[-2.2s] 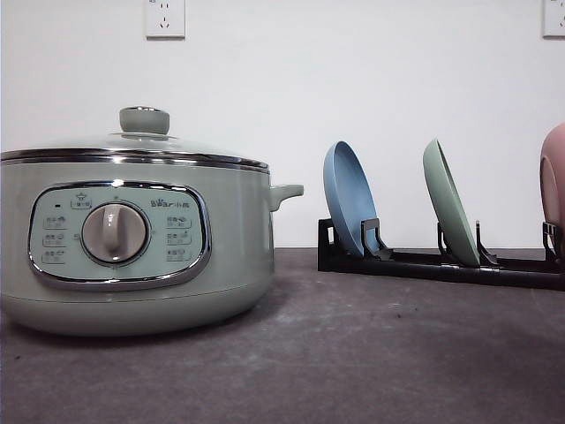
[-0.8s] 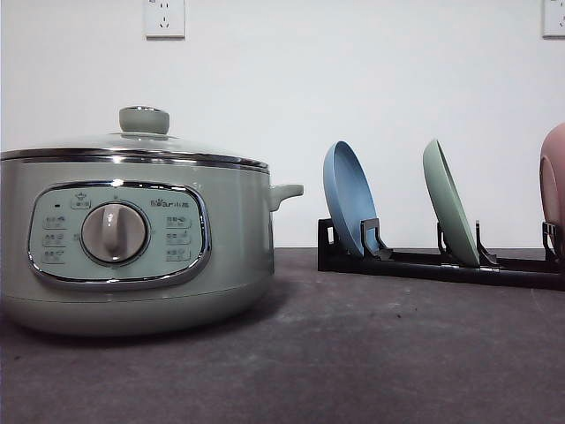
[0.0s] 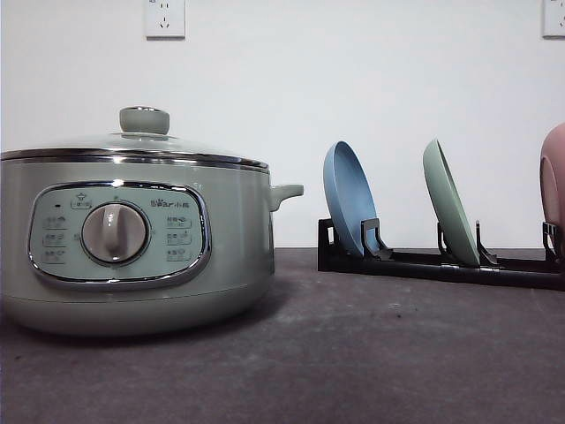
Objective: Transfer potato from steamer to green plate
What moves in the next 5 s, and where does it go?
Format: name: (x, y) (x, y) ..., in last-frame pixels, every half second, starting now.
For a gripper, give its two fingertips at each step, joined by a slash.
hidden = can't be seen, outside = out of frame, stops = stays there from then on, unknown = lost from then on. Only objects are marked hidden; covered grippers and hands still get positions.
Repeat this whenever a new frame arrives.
green plate: (451, 203) (451, 203) (451, 203) (451, 203) (451, 203) (451, 203) (450, 202) (448, 172) (452, 91) (486, 57) (482, 66)
robot's right gripper: outside outside outside (414, 55)/(455, 78) (407, 135)/(444, 150) (415, 159)/(429, 164) (420, 161)/(422, 162) (416, 137)/(416, 137) (418, 35)/(419, 35) outside (429, 2)/(430, 2)

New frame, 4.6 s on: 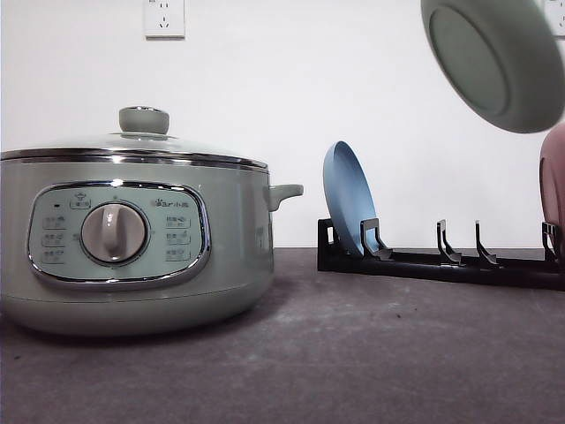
green plate: (494, 53) (478, 69) (461, 218) (449, 299) (441, 333) (439, 340) stops
robot's left gripper: outside outside outside outside outside outside outside outside outside outside (135, 72)/(184, 45)
robot's right gripper: outside (429, 27)/(430, 27) (430, 226)/(430, 226) (399, 353)/(399, 353) outside/(383, 383) (350, 279)/(376, 260) outside/(381, 18) outside stops

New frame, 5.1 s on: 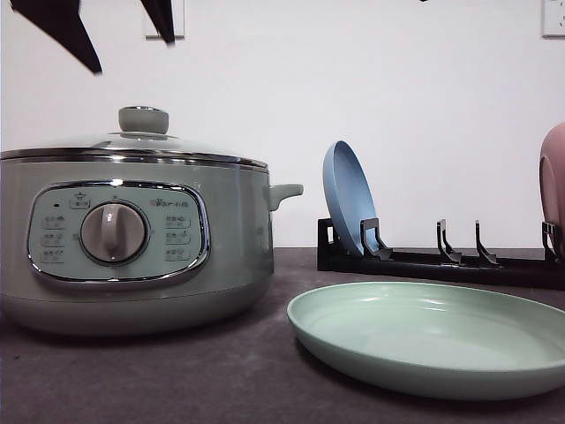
glass steamer lid: (135, 145) (135, 145) (135, 145) (135, 145) (135, 145) (121, 120) (108, 95) (49, 57) (28, 58) (24, 61) (23, 61)
robot's left gripper: (140, 95)/(189, 72) (154, 152)/(202, 138) (159, 153)/(202, 141) (164, 161)/(194, 153) (176, 157)/(177, 157) (176, 155)/(176, 155) (154, 106)/(154, 106) (59, 54)/(59, 54) outside outside outside
robot's right gripper: outside outside outside outside outside outside outside outside outside outside (166, 22)/(206, 54)

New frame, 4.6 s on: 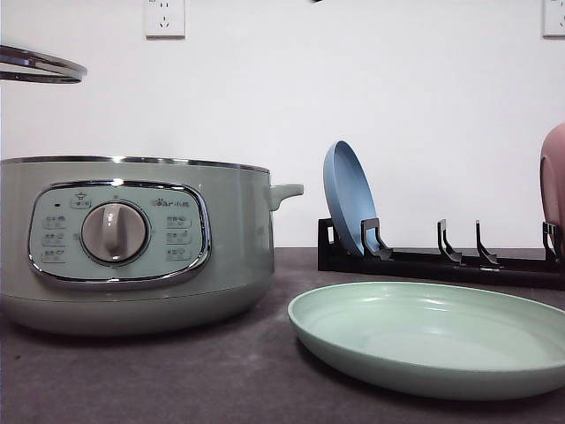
glass steamer lid: (24, 61) (23, 61) (22, 62) (22, 62) (22, 62) (22, 62) (22, 62) (26, 57) (32, 52) (45, 41) (52, 38)
orange-brown potato: hidden hidden hidden hidden hidden hidden hidden (215, 37) (370, 6) (443, 78) (430, 236)
robot's left gripper: outside outside outside outside outside outside outside outside (9, 48)/(9, 48) (51, 42)/(51, 42) (69, 39)/(69, 39)
robot's right gripper: outside (148, 54)/(191, 81) (111, 157)/(161, 169) (105, 195)/(156, 201) (99, 223)/(151, 227) (116, 231)/(146, 233) (124, 201)/(147, 204) (194, 24)/(215, 35) outside (413, 68)/(432, 80) (402, 219)/(424, 228)

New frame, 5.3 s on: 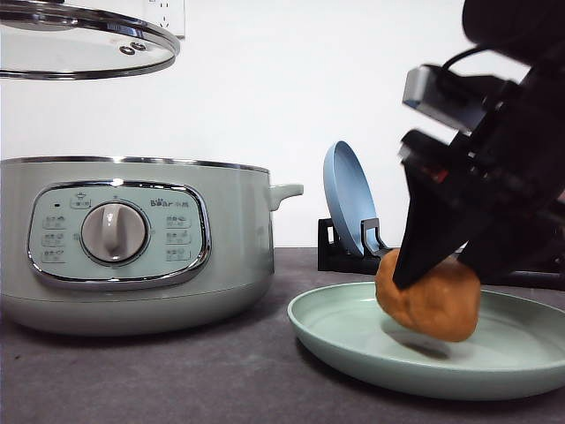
glass steamer lid: (55, 36) (59, 35) (83, 32) (117, 87) (134, 127) (135, 139) (134, 140) (135, 143) stops
orange-brown potato: (427, 295) (421, 307) stops
robot's left gripper: (74, 37)/(74, 37) (80, 36)/(81, 36) (112, 29)/(112, 29) (161, 94)/(161, 94) (177, 131)/(177, 131) (181, 147)/(181, 147) (176, 149)/(176, 149) (178, 153)/(178, 153) (165, 159)/(192, 153) (161, 125)/(199, 115) outside
robot's right gripper: (397, 283)/(426, 291) (383, 289)/(440, 306) (364, 138)/(417, 164) outside/(432, 10) outside outside outside outside outside outside/(456, 4) outside/(465, 27)

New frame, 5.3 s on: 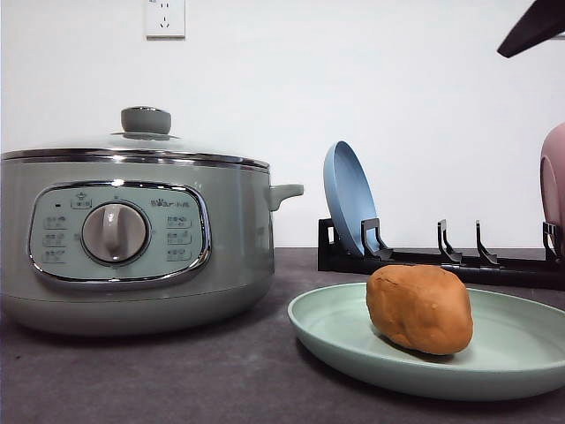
robot's right gripper: outside/(480, 39) (473, 22)/(475, 24) stops

